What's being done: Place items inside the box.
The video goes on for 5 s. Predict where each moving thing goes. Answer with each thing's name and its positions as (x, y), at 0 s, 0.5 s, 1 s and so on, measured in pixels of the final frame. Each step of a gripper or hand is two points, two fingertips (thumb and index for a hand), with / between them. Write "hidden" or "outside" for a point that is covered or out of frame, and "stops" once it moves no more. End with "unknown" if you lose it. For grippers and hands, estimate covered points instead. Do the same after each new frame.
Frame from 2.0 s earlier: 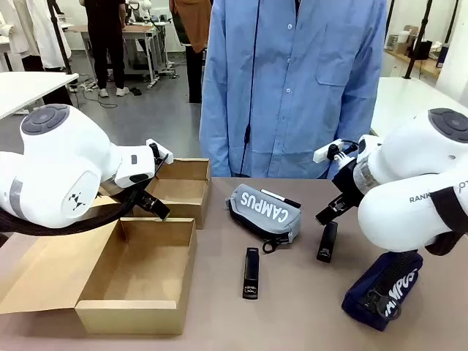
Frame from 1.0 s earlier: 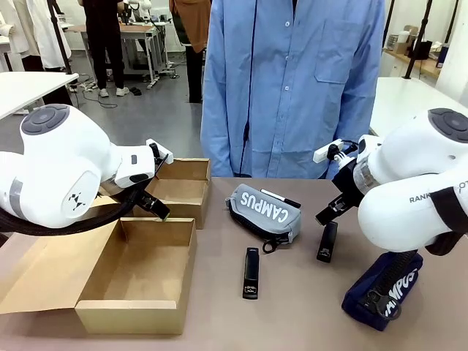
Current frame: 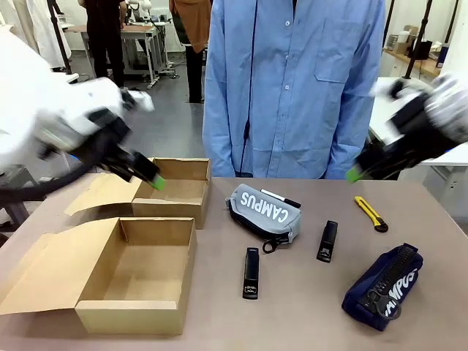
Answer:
navy blue pencil case: (382, 287) (382, 287) (382, 287) (382, 287) (382, 285) (380, 280) (378, 275) (343, 189) (289, 143) (260, 144) (206, 163)
hand on the left: outside outside outside outside outside outside outside (244, 159)/(238, 169) (263, 127)/(261, 142) (247, 129)/(250, 140) (203, 149)/(193, 152)
hand on the right: outside outside outside outside (330, 176)/(334, 183) (361, 210)/(370, 221) (391, 243)/(405, 258) (362, 166)/(370, 175) (308, 125)/(303, 131) (294, 118)/(283, 121) outside
robot's left gripper: (163, 187)/(136, 178) (12, 130)/(15, 153) outside outside stops
robot's right gripper: (379, 176)/(350, 177) outside outside outside outside outside outside outside outside (420, 198)/(399, 183) (420, 196)/(398, 184)

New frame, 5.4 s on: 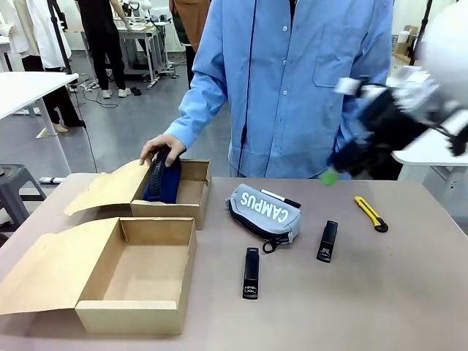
gray pencil case: (264, 214) (264, 214) (264, 214) (264, 214) (264, 214) (264, 214) (264, 214) (264, 214) (262, 216) (265, 219) (286, 231)
hand on the left: (167, 165)/(148, 162) (171, 164)/(146, 159) (175, 162)/(143, 157) (178, 161)/(141, 154) outside outside outside outside outside outside outside
hand on the right: outside outside outside outside outside (305, 178)/(310, 184) outside outside outside (336, 172)/(340, 181) outside
robot's right gripper: (352, 177)/(325, 180) (296, 184)/(272, 201) (299, 185)/(270, 193) (285, 194)/(253, 190) (281, 198)/(249, 195) (279, 201)/(257, 212) (274, 192)/(253, 205) (271, 208)/(252, 220) (268, 217)/(252, 227) (261, 220)/(253, 225) (252, 217)/(250, 217)

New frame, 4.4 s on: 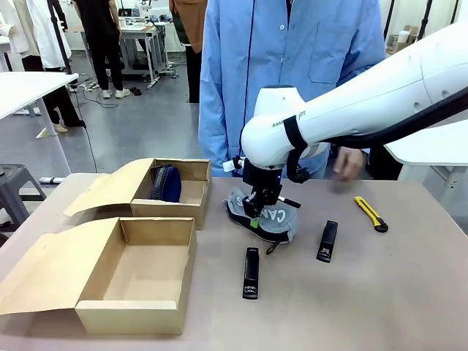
gray pencil case: (261, 216) (282, 229) (302, 241) (322, 254) (290, 247) (258, 241) (184, 231) (140, 226) (141, 241) (139, 260) (136, 265)
yellow utility knife: (371, 214) hidden hidden hidden hidden (192, 152) (191, 178) (190, 195) hidden hidden hidden
hand on the left: outside outside outside (235, 174)/(229, 180) (213, 162)/(208, 169) (191, 150)/(186, 157) outside outside outside outside outside
robot's right gripper: (259, 223)/(257, 224) (252, 218)/(250, 219) (260, 207)/(258, 207) (308, 253)/(305, 253) (307, 257)/(304, 257) (274, 234)/(271, 234) (172, 211)/(169, 210) (127, 218)/(124, 218) (137, 222)/(134, 221) (137, 244)/(135, 243) (135, 257)/(132, 256)

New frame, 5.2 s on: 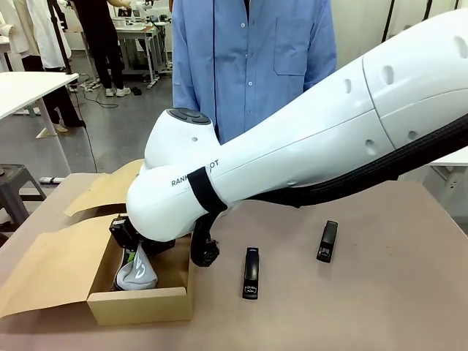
white marker with black cap: (281, 198) (281, 198) (281, 198) (281, 198) (270, 183) (259, 167) hidden (182, 195) stops
hand on the left: outside outside outside outside outside (259, 160)/(254, 170) (208, 169)/(201, 175) (207, 169)/(188, 179) (225, 158)/(217, 169) (219, 177)/(215, 183) outside
robot's right gripper: (134, 261)/(131, 260) (151, 266)/(111, 256) (149, 263)/(110, 253) (161, 246)/(118, 234) (279, 221)/(236, 208) (324, 244)/(284, 223) (380, 210)/(350, 176) outside outside stops

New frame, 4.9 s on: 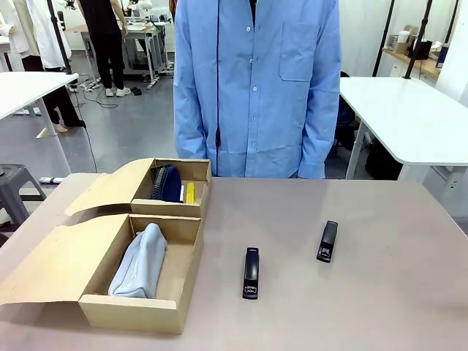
black stapler: (251, 273) (251, 273) (251, 273) (251, 273) (251, 273) (241, 250) (225, 210) (208, 171) (193, 172) (197, 186) (200, 191)
hand on the left: outside outside outside (228, 162)/(222, 164) (253, 194)/(248, 205) (254, 205)/(245, 219) (236, 183)/(223, 195) (217, 162)/(200, 171) (199, 168)/(184, 175) (197, 170)/(182, 181) outside
robot's right gripper: outside (429, 229)/(402, 196) (391, 223)/(352, 202) (371, 222)/(330, 212) (358, 225)/(321, 226) (356, 226)/(320, 225) (356, 233)/(319, 223) (349, 237)/(314, 222) (339, 251)/(306, 237) (328, 248)/(318, 244) (331, 249)/(318, 244)

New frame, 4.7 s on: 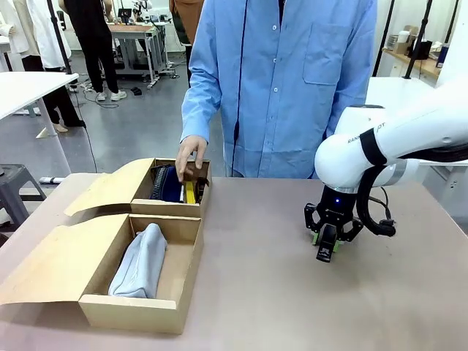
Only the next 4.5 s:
black stapler: (327, 241) (327, 232) (324, 228) (287, 236) (206, 242) (159, 245) (166, 253) (168, 264) (171, 278) (171, 278)
hand on the left: (198, 168)/(181, 181) outside outside outside outside outside outside outside (125, 165)/(112, 181) (134, 138)/(137, 149)
hand on the right: outside outside outside outside outside outside (311, 178)/(316, 184) outside outside (100, 173)/(96, 198)
robot's right gripper: (333, 249)/(315, 243) (331, 247)/(318, 243) (328, 229)/(312, 228) (319, 233)/(301, 236) (202, 241)/(182, 242) (165, 241)/(148, 241) (180, 257)/(164, 258) (187, 253)/(146, 254) (189, 247)/(143, 250) (288, 239)/(240, 216)

